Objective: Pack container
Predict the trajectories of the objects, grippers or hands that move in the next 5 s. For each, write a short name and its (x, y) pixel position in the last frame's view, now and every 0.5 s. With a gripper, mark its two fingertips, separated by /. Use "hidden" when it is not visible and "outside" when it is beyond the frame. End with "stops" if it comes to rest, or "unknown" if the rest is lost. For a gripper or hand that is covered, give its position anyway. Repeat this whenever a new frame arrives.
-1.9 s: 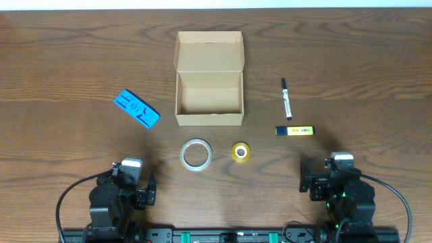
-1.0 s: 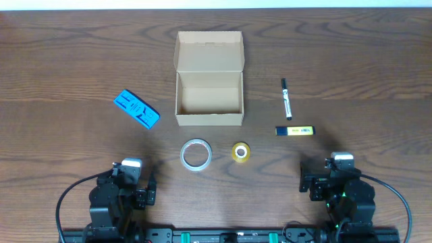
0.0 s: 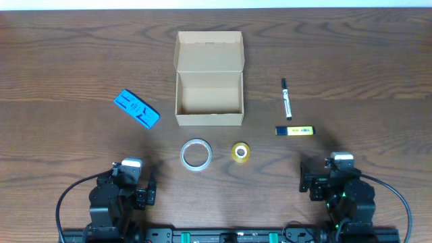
robot's right gripper: (303, 163)/(337, 162) (303, 163)/(337, 162) (304, 161)/(339, 160) (306, 150)/(342, 149) (302, 128)/(337, 127) (292, 112)/(323, 111) (283, 94)/(308, 93) (276, 81)/(304, 80) (274, 92)/(297, 92) (283, 94)/(289, 94) (286, 94)/(287, 94)

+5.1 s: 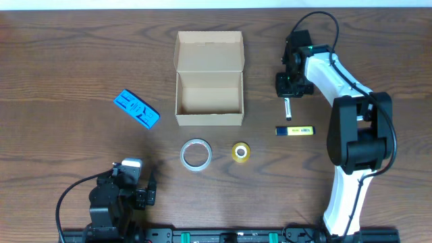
black and white marker: (287, 99) (253, 88) (219, 78) (214, 92) (212, 100) stops
robot's right gripper: (286, 95)/(287, 95) (263, 70)/(264, 70) (212, 70)/(213, 69) (209, 85)/(210, 84) (202, 90)/(212, 81) (229, 97)/(245, 82) (276, 115)/(299, 101) (279, 139)/(303, 124) (284, 135)/(309, 122) (282, 138)/(306, 126) (288, 138)/(297, 134)

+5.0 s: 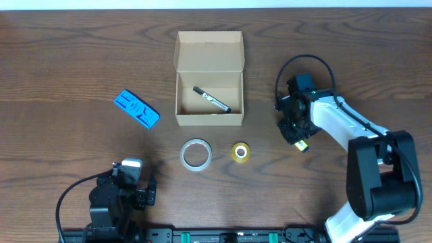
black and white marker: (212, 100) (212, 100) (212, 100) (212, 100) (212, 100) hidden hidden hidden (217, 90) stops
yellow highlighter with dark cap: (294, 135) (292, 134) (287, 85) (241, 73) (214, 89) (213, 94) (212, 99) hidden hidden hidden hidden
robot's right gripper: (288, 138)/(297, 134) (289, 135)/(293, 134) (282, 84)/(286, 83) (232, 70)/(236, 67) (210, 95)/(213, 92) (209, 95)/(213, 90) (208, 95)/(213, 87) (209, 90)/(224, 73) (248, 124)/(270, 111) (253, 148)/(277, 144) (244, 148)/(265, 150)

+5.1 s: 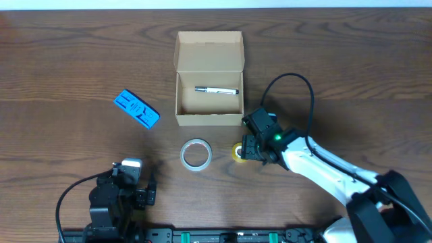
small yellow tape roll: (241, 152) (240, 151) (236, 147) (238, 149) (246, 149) (245, 127) (228, 93) (220, 99) (219, 105) (223, 105) (224, 105)
robot's right gripper: (245, 149)/(265, 152) (244, 147)/(258, 150) (238, 145)/(251, 146) (241, 149)/(249, 148) (251, 153)/(252, 153) (258, 128)/(259, 128) (223, 79)/(224, 78) (222, 95)/(223, 95) (217, 98)/(228, 92) (216, 98)/(232, 89) (260, 148)/(280, 138)

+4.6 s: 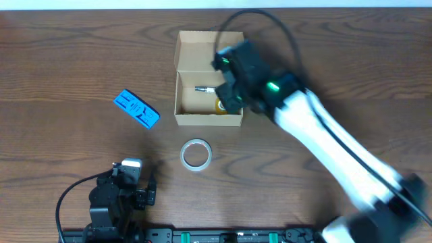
robot's left gripper: (118, 169)/(151, 174) (118, 168)/(151, 174) (118, 168)/(151, 174) (117, 169)/(150, 166) (122, 134)/(154, 126) (123, 126)/(143, 100) (122, 113)/(133, 84) (123, 118)/(135, 91) (127, 125)/(139, 101) (127, 124)/(141, 101) (130, 121)/(143, 99)
robot's right gripper: (220, 96)/(237, 86) (268, 159)/(288, 149) (273, 179)/(303, 166) stops

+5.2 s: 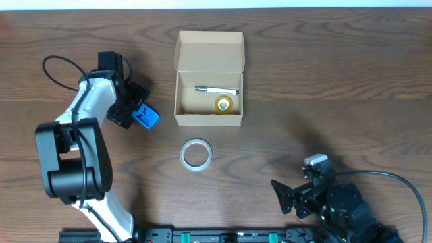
blue rectangular eraser: (136, 109) (136, 112) (133, 103) (142, 91) (170, 84) (199, 77) (210, 78) (211, 84) (213, 88) (206, 94) (206, 94)
robot's left gripper: (131, 122)/(144, 101) (134, 122)/(142, 109) (133, 118)/(143, 107) (131, 92)/(144, 82) (173, 76)/(189, 76) (201, 71)/(214, 81) (200, 71)/(212, 83) (202, 82)/(213, 93) (204, 85)/(216, 96) (198, 88)/(219, 108) (185, 80)/(211, 98)

